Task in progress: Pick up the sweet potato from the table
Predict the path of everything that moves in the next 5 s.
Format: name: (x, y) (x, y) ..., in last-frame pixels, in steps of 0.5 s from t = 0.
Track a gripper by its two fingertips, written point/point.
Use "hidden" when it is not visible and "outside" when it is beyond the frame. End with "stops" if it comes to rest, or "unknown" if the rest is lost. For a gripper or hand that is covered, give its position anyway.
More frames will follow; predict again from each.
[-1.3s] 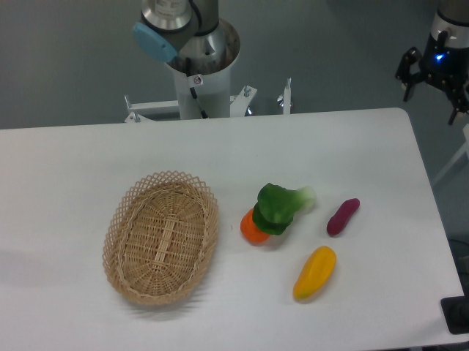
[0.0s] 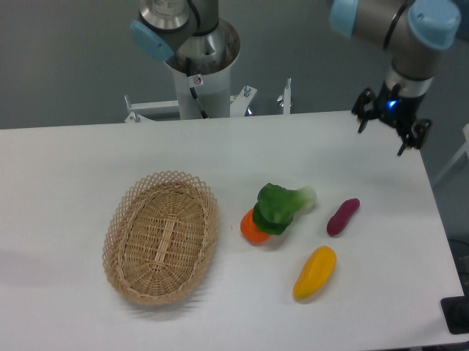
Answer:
purple sweet potato: (343, 217) (343, 217) (343, 217) (343, 217) (343, 217) (343, 217) (345, 217) (353, 214) (347, 205) (331, 199) (323, 197)
gripper: (400, 146)/(364, 125) (372, 199)/(334, 183) (367, 220)/(331, 204) (363, 220)/(328, 203) (359, 222)/(325, 205) (355, 223)/(328, 208) (349, 220)/(336, 214) (353, 220)/(344, 215) (355, 210)/(344, 205) (329, 201)/(317, 196) (331, 201)/(319, 196)

